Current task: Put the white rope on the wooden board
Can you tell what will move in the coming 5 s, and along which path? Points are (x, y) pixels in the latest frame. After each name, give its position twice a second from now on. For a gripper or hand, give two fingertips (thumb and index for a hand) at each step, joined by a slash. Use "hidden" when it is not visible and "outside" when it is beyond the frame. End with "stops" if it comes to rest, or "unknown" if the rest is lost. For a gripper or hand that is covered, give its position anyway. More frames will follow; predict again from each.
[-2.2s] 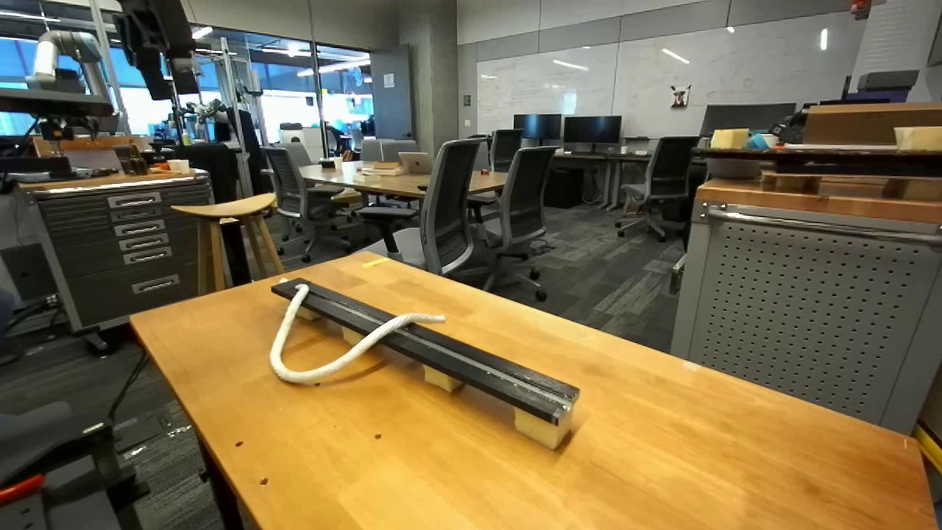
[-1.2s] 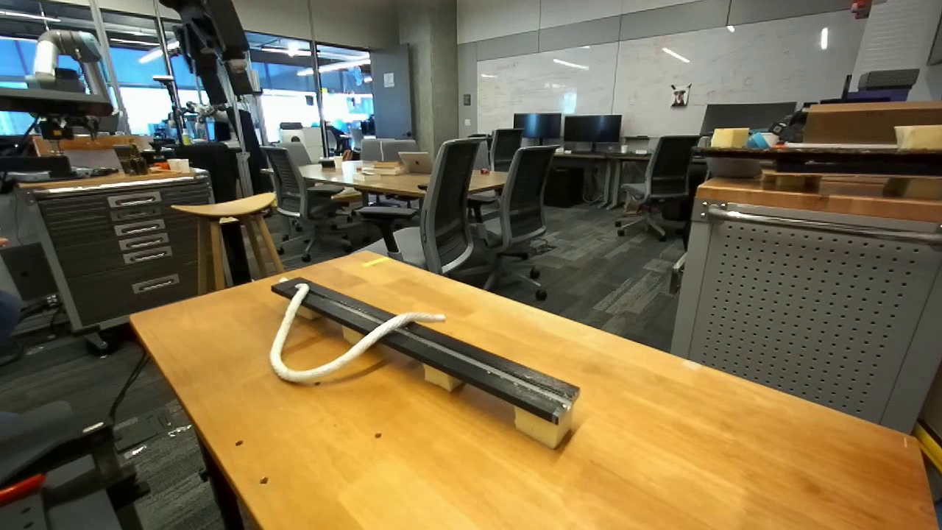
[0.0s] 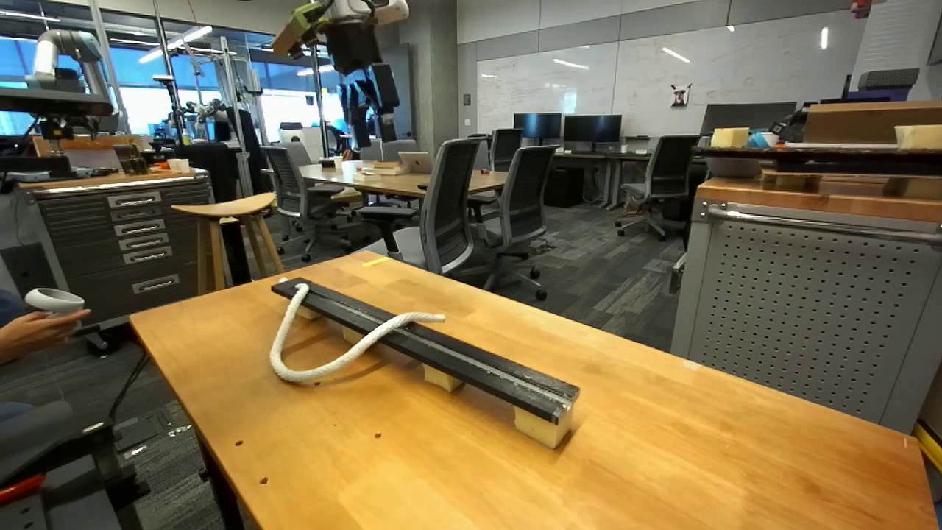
human hand: (47, 312)/(90, 312) (41, 200)/(47, 218) outside (24, 241)/(18, 264) (38, 262)/(31, 283) (51, 277)/(43, 298) (26, 292)/(56, 287) (29, 299)/(65, 290) (36, 303)/(73, 296) outside outside
gripper: (390, 140)/(367, 146) (406, 150)/(382, 155) (404, 163)/(381, 167) (403, 220)/(382, 218) (410, 263)/(391, 254) (423, 285)/(402, 272) (434, 296)/(409, 282) (436, 303)/(407, 290) (438, 307)/(408, 294) (450, 295)/(420, 284) (451, 288)/(421, 277)

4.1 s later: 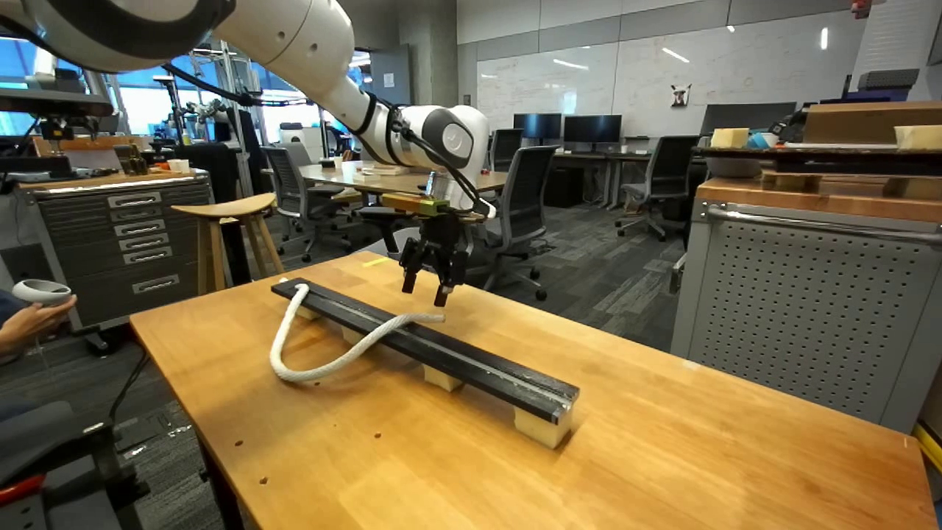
white rope: (340, 344) (340, 344) (340, 344) (340, 344) (340, 344) (341, 344) (349, 342) (357, 336) (364, 327) (369, 318) (369, 315)
gripper: (440, 306)/(409, 294) (452, 286)/(421, 274) (452, 298)/(422, 286) (455, 329)/(427, 315) (440, 332)/(428, 325) (433, 328)/(429, 327) (442, 322)/(440, 321) (451, 312)/(450, 310) (454, 299)/(454, 298) (461, 285)/(461, 284) (451, 276)/(453, 274)

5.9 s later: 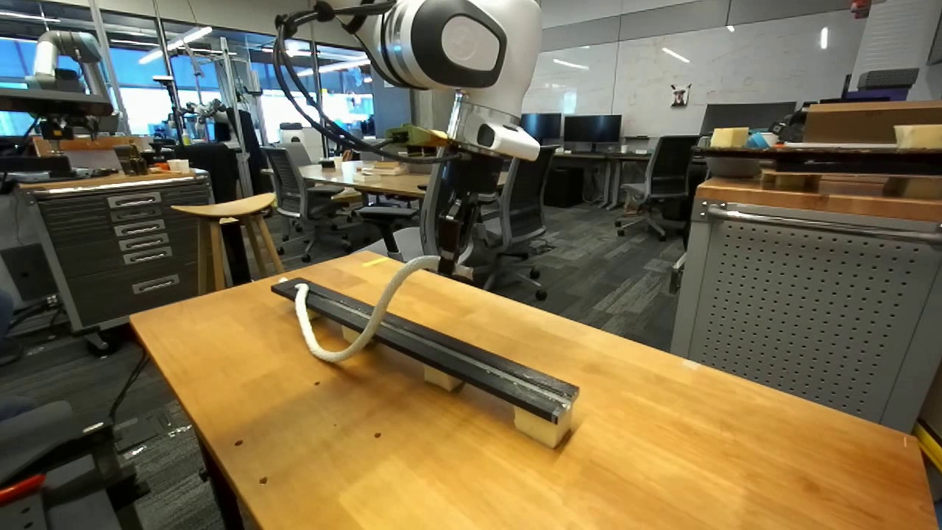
white rope: (369, 311) (379, 303) (414, 279) (433, 284) (431, 312) (433, 319) (433, 328) stops
gripper: (446, 275)/(448, 273) (454, 273)/(456, 271) (515, 257)/(517, 255) (534, 283)/(536, 281) (525, 322)/(528, 320) (534, 343)/(537, 341) (536, 363)/(539, 361) (532, 380)/(535, 378) (531, 391)/(534, 389) (532, 393)/(541, 386) (536, 393)/(552, 380)

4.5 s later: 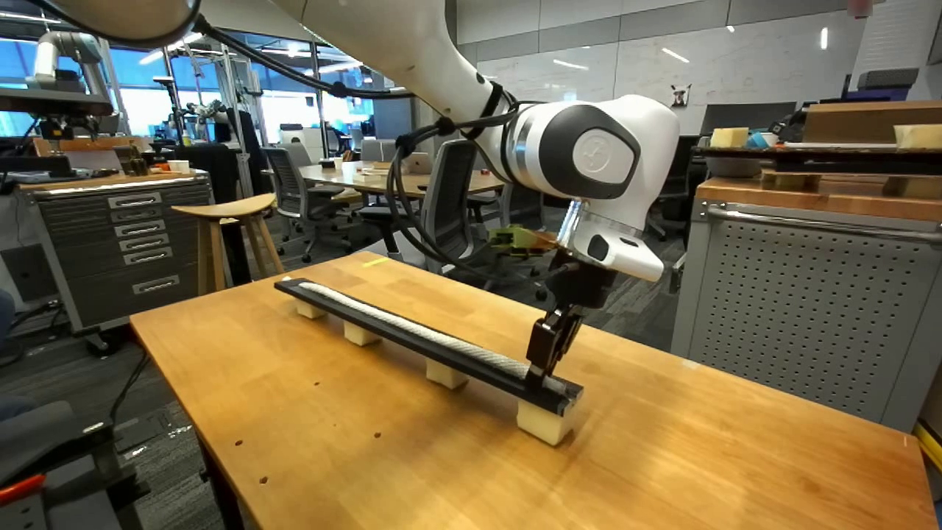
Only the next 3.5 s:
gripper: (532, 393)/(540, 387) (535, 393)/(552, 379) (545, 394)/(552, 388) (554, 390)/(554, 390) (557, 386)/(558, 385) (576, 318)/(587, 306) (576, 241)/(585, 226) (539, 218)/(535, 214)

